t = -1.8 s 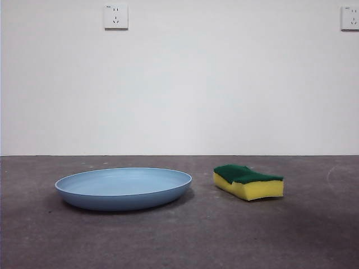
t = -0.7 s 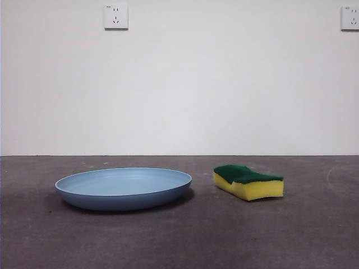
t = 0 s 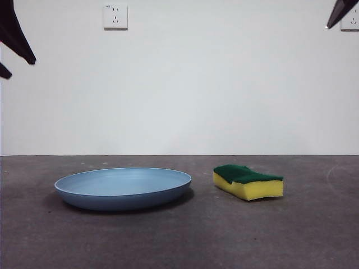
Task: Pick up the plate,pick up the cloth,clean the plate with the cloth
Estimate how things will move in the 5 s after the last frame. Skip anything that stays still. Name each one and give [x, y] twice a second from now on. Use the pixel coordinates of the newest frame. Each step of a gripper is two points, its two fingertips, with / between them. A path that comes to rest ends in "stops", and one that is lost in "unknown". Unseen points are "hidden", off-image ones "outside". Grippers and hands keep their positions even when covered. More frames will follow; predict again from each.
blue plate: [123, 189] [123, 189] [123, 189] [122, 183] [116, 151] [112, 134] [113, 134] [130, 138] [162, 140] [168, 137] [164, 139]
yellow and green sponge: [248, 182] [248, 182] [248, 182] [248, 182] [248, 182] [248, 182] [247, 179] [221, 92] [185, 113] [163, 141] [196, 137]
left gripper: [34, 62]/[10, 77] [64, 122]/[31, 133] [88, 175]/[49, 182] [80, 173]/[61, 175] [70, 138]/[66, 138] [67, 121]/[63, 121] [68, 120]/[64, 120] [85, 121]/[81, 121] [114, 119]/[110, 120] [119, 116]/[115, 117] [113, 119]/[109, 119]
right gripper: [328, 27]/[358, 45] [319, 26]/[358, 45] [314, 26]/[358, 47] [293, 42]/[338, 64] [246, 101]/[285, 112] [228, 169]/[259, 165] [241, 178]/[253, 176] [221, 86]/[228, 86] [185, 109]/[192, 110] [160, 137]/[168, 137] [193, 135]/[201, 135]

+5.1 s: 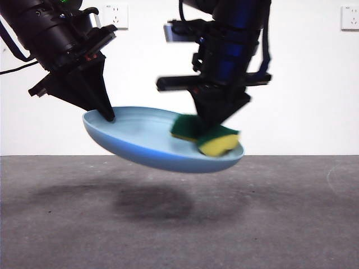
blue plate: [163, 140] [170, 125] [164, 144] [140, 153] [118, 175] [122, 189] stops
yellow and green sponge: [205, 135] [131, 127] [219, 145] [147, 115] [245, 50] [262, 37] [256, 87] [253, 143] [259, 183] [264, 183] [264, 184]
left gripper: [112, 119]/[107, 120] [124, 114]/[120, 115] [108, 123]/[103, 124] [92, 128]/[88, 128] [74, 156]/[70, 156] [87, 174]/[70, 174] [99, 102]/[68, 106] [90, 50]/[48, 59] [47, 29]/[9, 41] [29, 23]/[0, 35] [25, 29]/[0, 42]
right gripper: [203, 134]/[210, 133] [126, 127]/[135, 126] [215, 146]/[223, 144] [142, 115]/[150, 114] [241, 48]/[248, 47] [257, 35]/[265, 33] [252, 85]/[259, 83] [249, 142]/[256, 140] [243, 182]/[266, 178] [232, 177]/[279, 176] [245, 122]/[285, 126]

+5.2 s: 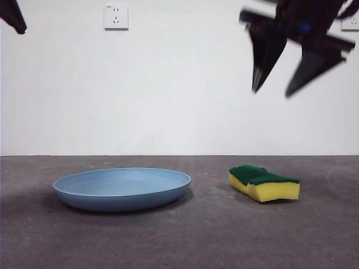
right gripper: [255, 92]/[287, 96] [216, 5]/[249, 9] [280, 71]/[284, 75] [288, 77]/[290, 82] [288, 77]/[291, 82] [288, 77]/[291, 82] [288, 77]/[291, 82] [288, 77]/[291, 82] [288, 77]/[291, 82] [299, 68]/[302, 73] [319, 52]/[322, 56]

